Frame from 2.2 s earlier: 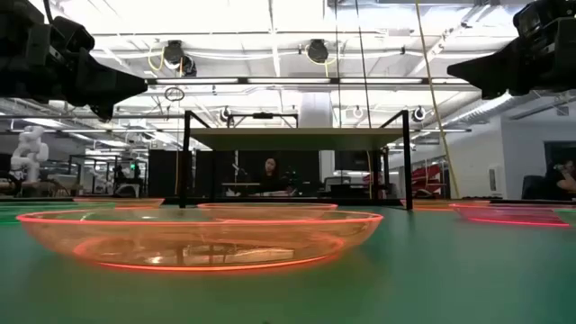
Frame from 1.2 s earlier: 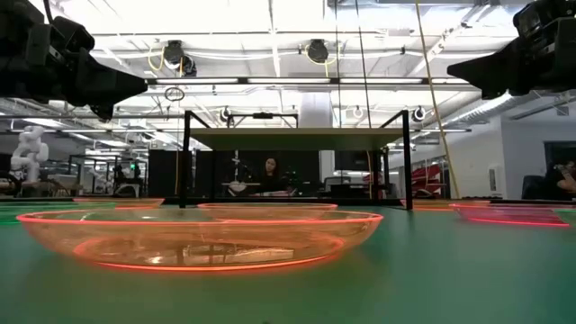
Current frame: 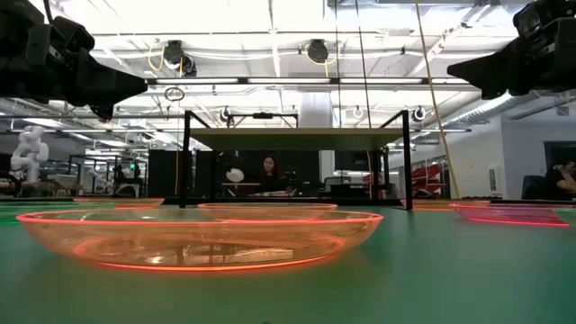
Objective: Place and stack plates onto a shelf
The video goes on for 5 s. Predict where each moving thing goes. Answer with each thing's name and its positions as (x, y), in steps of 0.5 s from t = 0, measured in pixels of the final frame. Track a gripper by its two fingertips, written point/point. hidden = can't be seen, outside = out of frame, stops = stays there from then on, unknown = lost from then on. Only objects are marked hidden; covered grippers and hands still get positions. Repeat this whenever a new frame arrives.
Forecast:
translucent orange plate: (447, 205) (447, 205) (447, 205) (447, 205) (447, 205) (447, 205) (448, 205) (456, 203) (461, 177) (424, 108) (371, 93)
robot's right gripper: (451, 78)/(451, 78) (450, 47)/(450, 47) (438, 60)/(438, 60) (417, 115)/(417, 112) (436, 170)/(438, 163) (451, 188)/(452, 182) (455, 200)/(458, 193) (455, 201)/(455, 201) (438, 150)/(438, 150) (411, 83)/(411, 83) (349, 62)/(349, 62)

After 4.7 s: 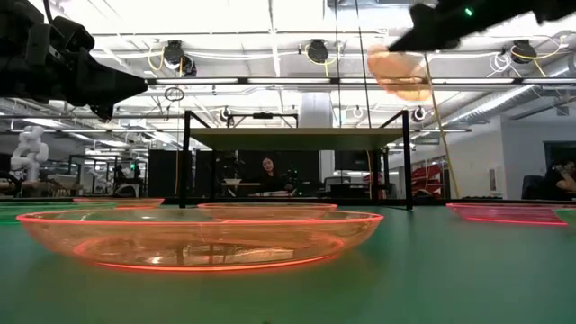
translucent orange plate: (400, 73) (352, 106) (353, 115) (354, 123) (355, 128) stops
robot's left gripper: (146, 87)/(143, 83) (146, 87)/(143, 83) (146, 87)/(143, 83) (146, 87)/(143, 83) (146, 87)/(143, 83) (146, 87)/(143, 83) (146, 87)/(143, 83) (147, 73)/(143, 68) (132, 10)/(128, 4) (148, 47)/(145, 40) (181, 59)/(180, 53)
robot's right gripper: (387, 46)/(387, 46) (338, 91)/(338, 91) (333, 108)/(333, 108) (338, 116)/(339, 116) (330, 90)/(333, 89) (343, 38)/(342, 41) (376, 18)/(373, 24) outside/(388, 7) (389, 3)/(387, 10) (385, 17)/(383, 23) (380, 26)/(379, 31)

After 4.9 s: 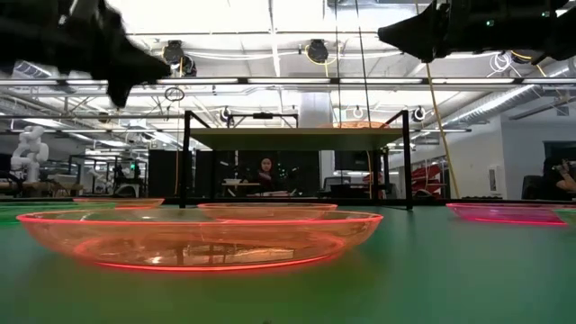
robot's left gripper: (173, 71)/(172, 64) (154, 99)/(152, 92) (155, 63)/(152, 49) outside outside outside outside outside outside outside (292, 43)/(292, 43)
robot's right gripper: (380, 28)/(379, 33) (380, 24)/(380, 30) (381, 16)/(381, 23) (381, 15)/(381, 21) (381, 16)/(381, 23) (383, 14)/(381, 21) (385, 9)/(383, 18) (385, 8)/(383, 17) (385, 6)/(383, 15) outside outside

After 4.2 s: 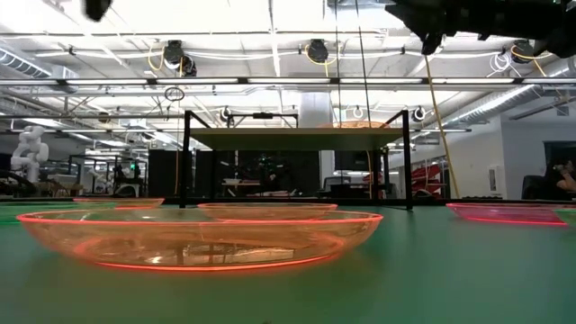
translucent pink plate: hidden hidden hidden (338, 111) (347, 121) (350, 125) stops
robot's left gripper: outside (261, 4)/(261, 3) (305, 73)/(305, 73) (313, 92)/(316, 89) (318, 81)/(322, 76) outside outside (230, 17)/(229, 10) stops
robot's right gripper: outside/(385, 2) outside outside outside outside (398, 7)/(395, 15) (377, 41)/(374, 44) (427, 146)/(419, 146) (475, 192)/(466, 189) (491, 208)/(483, 204) (486, 169)/(475, 171)

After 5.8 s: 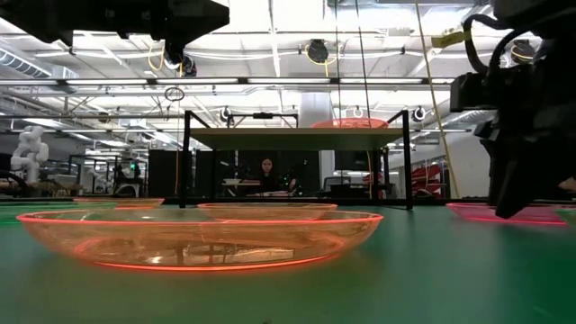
translucent pink plate: (510, 213) (487, 212) (463, 176) (409, 81) (364, 51) (355, 77) (354, 108) (352, 116) (351, 120) stops
robot's right gripper: (499, 207)/(492, 203) (504, 206)/(503, 206) (467, 135)/(467, 135) (412, 24)/(412, 24) (364, 31)/(364, 31) (341, 55)/(341, 55) (339, 100)/(339, 100) (338, 102)/(338, 101) (334, 101)/(337, 98) (334, 39)/(336, 42) outside

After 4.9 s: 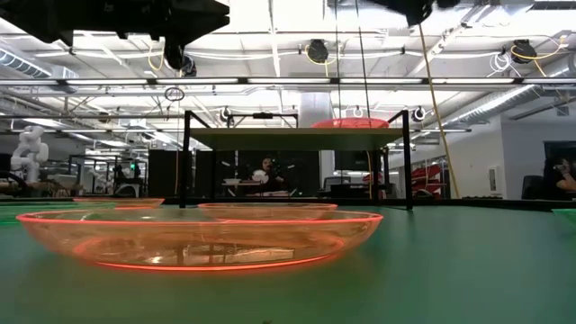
translucent orange plate: (119, 203) (119, 203) (119, 203) (119, 203) (119, 203) (119, 203) (108, 198) (107, 200) (117, 190) (159, 147) (185, 88)
robot's left gripper: (230, 18)/(229, 8) (228, 54)/(228, 47) (172, 149)/(175, 148) (152, 164)/(156, 165) (123, 197)/(127, 200) (115, 204)/(118, 208) (115, 209)/(115, 210) (117, 209)/(117, 210) (129, 188)/(130, 187) (156, 118)/(157, 117) (182, 13)/(182, 11)

